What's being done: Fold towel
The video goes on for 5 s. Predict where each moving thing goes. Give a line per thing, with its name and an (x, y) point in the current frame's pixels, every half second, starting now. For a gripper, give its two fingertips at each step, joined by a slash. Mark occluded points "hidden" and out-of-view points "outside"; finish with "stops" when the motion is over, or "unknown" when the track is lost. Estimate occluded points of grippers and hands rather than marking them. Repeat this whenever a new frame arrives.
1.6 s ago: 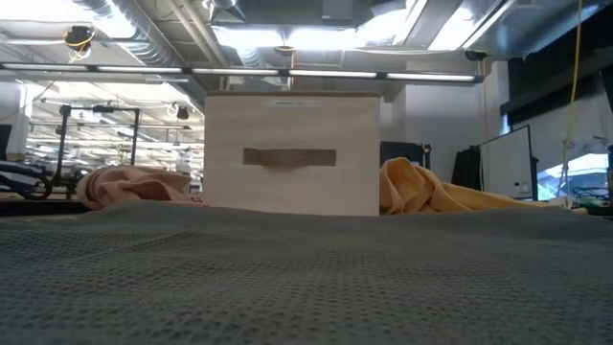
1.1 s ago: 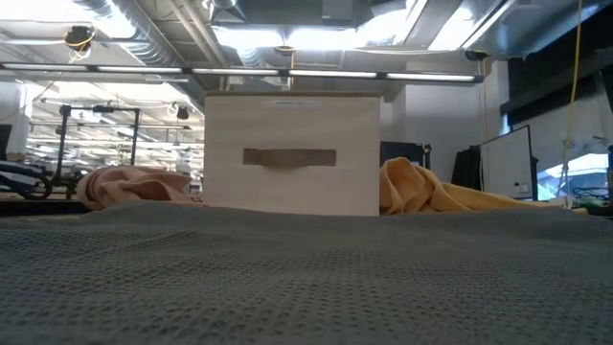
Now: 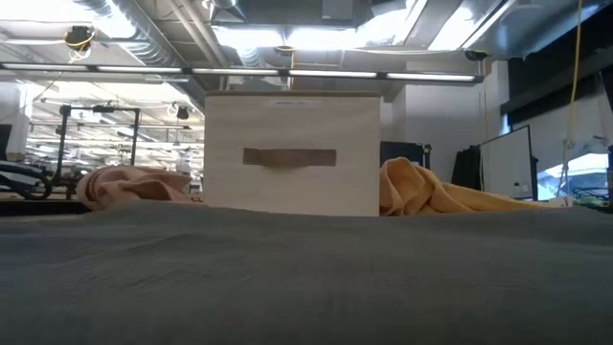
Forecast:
grey waffle-weave towel: (306, 275) (306, 275) (306, 275) (306, 273) (306, 275) (306, 241) (312, 176) (331, 195) (325, 209) (329, 211) (319, 205)
robot's left gripper: outside outside outside outside outside outside outside outside (225, 31)/(225, 31) (202, 44)/(202, 44) (104, 90)/(103, 91)
robot's right gripper: outside outside outside outside outside outside outside (501, 41)/(501, 41) (482, 25)/(482, 25) (501, 63)/(501, 63) outside

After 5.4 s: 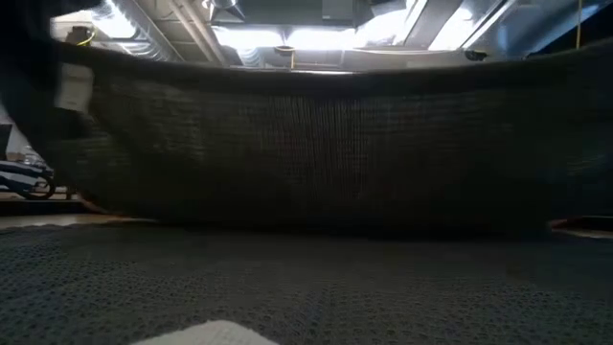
grey waffle-weave towel: (310, 199) (306, 197) (306, 193) (306, 173) (306, 176) (308, 241) (308, 273) stops
robot's left gripper: (39, 82)/(37, 81) outside outside outside outside outside outside outside outside outside outside

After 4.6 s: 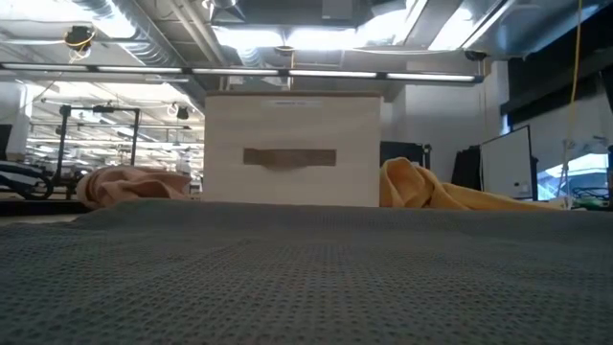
grey waffle-weave towel: (308, 273) (307, 273) (307, 273) (307, 273) (307, 273) (307, 273) (307, 242) (306, 194) (308, 196) (307, 184) (306, 172)

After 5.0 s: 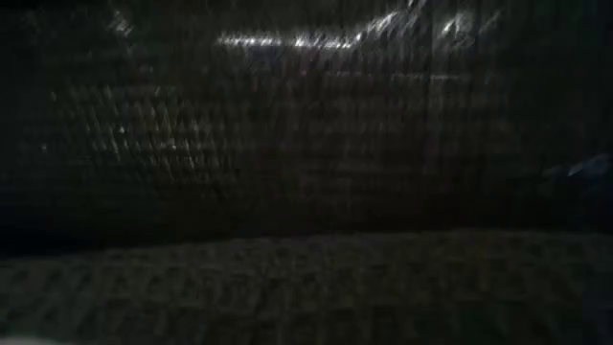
grey waffle-weave towel: (306, 172) (318, 196) (330, 219) (318, 256) (306, 274) (311, 265) stops
robot's left gripper: outside outside outside (104, 181)/(92, 187) (91, 227)/(87, 236) (134, 84)/(125, 68) (15, 144)/outside outside outside outside outside
robot's right gripper: outside outside outside outside (608, 239)/(575, 219) outside outside outside outside outside outside

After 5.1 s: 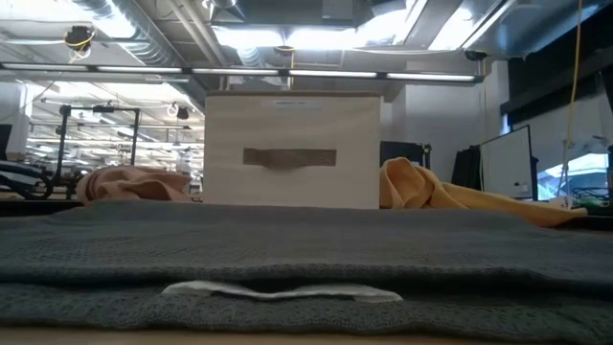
grey waffle-weave towel: (308, 269) (308, 269) (309, 261) (312, 226) (311, 207) (309, 208) (308, 231) (308, 258) (307, 274) stops
robot's left gripper: outside outside outside outside outside outside outside outside (118, 124)/(95, 113) (89, 238)/(72, 246) (151, 155)/(141, 149)
robot's right gripper: outside outside outside outside outside outside outside outside outside outside outside/(573, 167)

